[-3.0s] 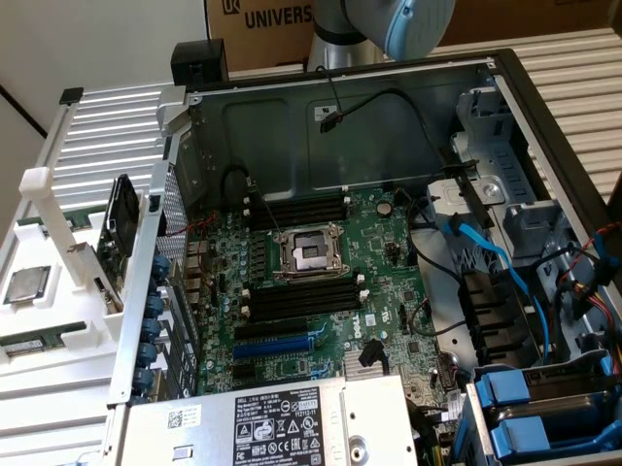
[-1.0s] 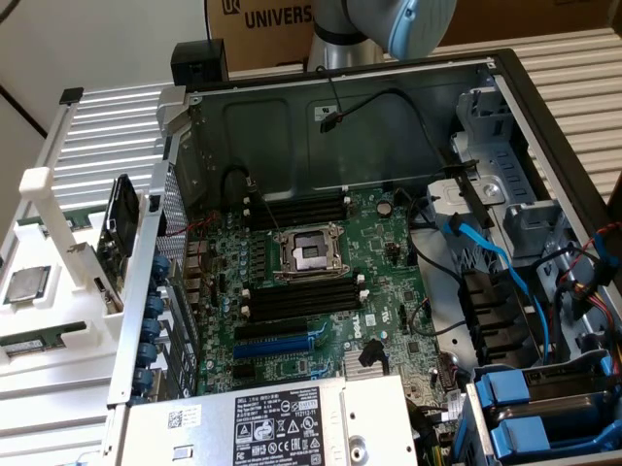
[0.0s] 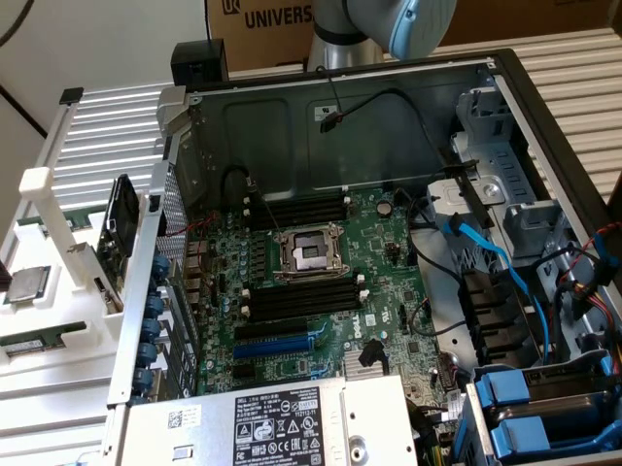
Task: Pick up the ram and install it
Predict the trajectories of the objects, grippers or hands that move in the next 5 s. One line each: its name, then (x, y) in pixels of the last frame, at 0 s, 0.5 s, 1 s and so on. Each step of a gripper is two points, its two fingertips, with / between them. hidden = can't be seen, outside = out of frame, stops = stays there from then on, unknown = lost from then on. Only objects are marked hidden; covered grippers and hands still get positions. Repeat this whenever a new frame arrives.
black robot gripper: (3, 290)/(5, 282) (8, 300)/(11, 292) (13, 310)/(16, 302) (18, 320)/(22, 312) (21, 326)/(25, 316) (22, 329)/(27, 318) (21, 332)/(28, 316) (18, 339)/(27, 322) (19, 344)/(28, 327) (24, 346)/(31, 330) (26, 347)/(32, 331)

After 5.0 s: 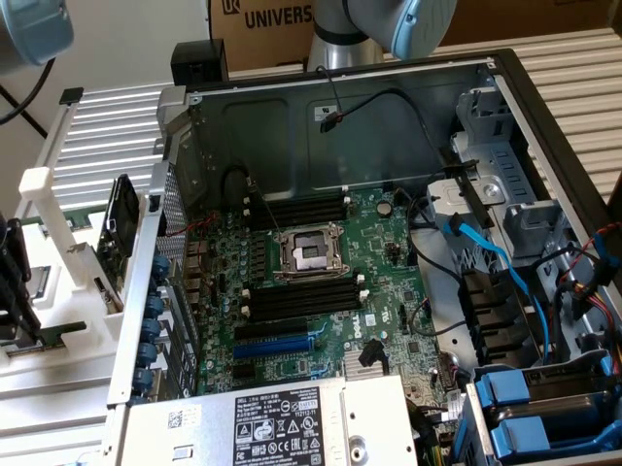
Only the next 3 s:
green RAM stick: (41, 339) (41, 339) (41, 339) (40, 337) (38, 331) (31, 318) (26, 311)
black robot gripper: (26, 347)/(32, 331) (27, 344)/(30, 334) (27, 342)/(29, 336) (26, 339)/(28, 333) (22, 333)/(25, 327) (13, 320)/(16, 314) (8, 313)/(11, 307)

